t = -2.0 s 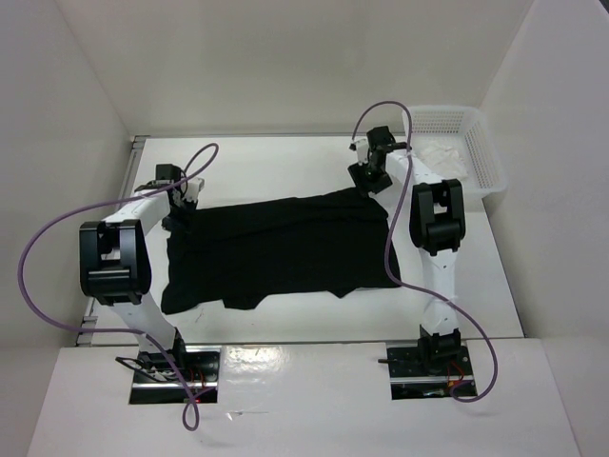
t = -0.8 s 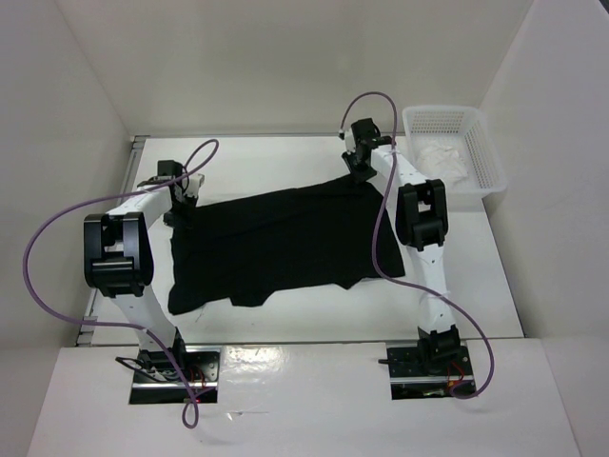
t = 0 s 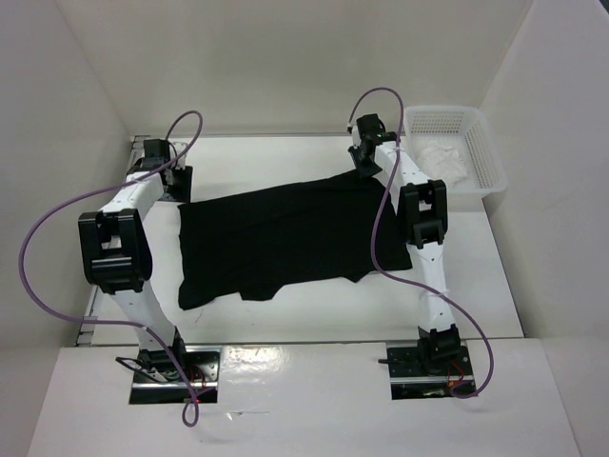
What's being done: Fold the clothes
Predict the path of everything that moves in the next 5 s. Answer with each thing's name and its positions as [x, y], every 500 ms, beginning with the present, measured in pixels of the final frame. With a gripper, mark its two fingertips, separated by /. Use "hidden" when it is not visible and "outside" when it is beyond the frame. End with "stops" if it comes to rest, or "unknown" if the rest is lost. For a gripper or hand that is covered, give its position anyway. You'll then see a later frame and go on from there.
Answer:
black garment: [289, 237] [289, 237] [289, 237] [289, 237] [289, 237] [289, 237] [288, 236] [284, 215] [271, 154] [269, 164] [271, 173]
robot's left gripper: [171, 199]/[188, 200] [179, 210]/[194, 211] [178, 209]/[194, 210] [178, 209]/[193, 210] [180, 209]/[194, 210] [182, 208]/[194, 209] [191, 207]/[191, 207] [182, 183]/[182, 183] [151, 135]/[151, 135] [133, 132]/[133, 132] [147, 138]/[147, 138]
robot's right gripper: [363, 178]/[369, 176] [363, 180]/[368, 178] [359, 181]/[371, 176] [352, 156]/[368, 150] [351, 173]/[366, 167] [350, 178]/[365, 173] [351, 177]/[351, 177] [357, 151]/[357, 151] [385, 96]/[385, 96] [402, 109]/[402, 109] [388, 106]/[388, 106]

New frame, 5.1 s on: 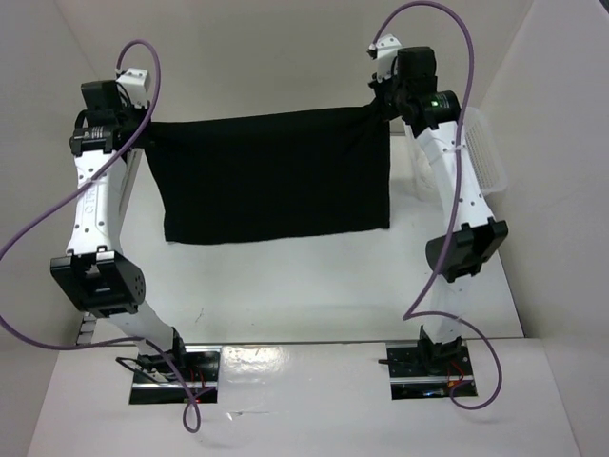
black garment: [271, 175] [262, 147] [275, 212] [269, 265] [268, 268] [268, 266] stops
robot's left gripper: [148, 133]/[148, 133] [140, 117]/[140, 117] [154, 231]/[154, 231] [139, 259]/[139, 259] [144, 267]/[144, 267] [149, 262]/[149, 262] [151, 253]/[151, 253] [141, 246]/[157, 253] [149, 230]/[167, 237] [161, 252]/[172, 257] [171, 262]/[181, 266]
robot's right gripper: [383, 103]/[383, 103] [383, 93]/[383, 93] [396, 187]/[396, 187] [402, 222]/[402, 222] [396, 211]/[396, 211] [384, 204]/[384, 204] [372, 197]/[372, 197] [367, 192]/[377, 186] [357, 194]/[373, 184] [346, 225]/[359, 214] [347, 235]/[361, 224]

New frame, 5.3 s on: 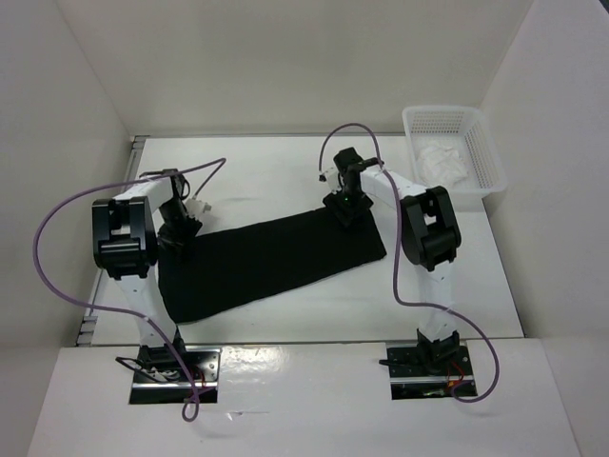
black garment: [266, 262] [268, 239] [270, 216] stops
robot's left gripper: [173, 256]/[183, 260] [175, 235]/[185, 238] [181, 204]/[191, 208] [171, 180]/[184, 184] [163, 245]/[176, 248] [161, 207]/[175, 209] [166, 201]/[179, 202] [169, 198]/[181, 200] [178, 200]/[178, 200] [178, 202]/[178, 202] [177, 207]/[177, 207]
robot's right gripper: [344, 229]/[358, 218] [348, 205]/[362, 196] [347, 191]/[362, 182] [348, 178]/[366, 167] [350, 203]/[368, 190] [345, 181]/[363, 169] [350, 171]/[368, 161] [348, 171]/[367, 161] [345, 164]/[364, 154] [351, 169]/[369, 161] [352, 171]/[369, 164]

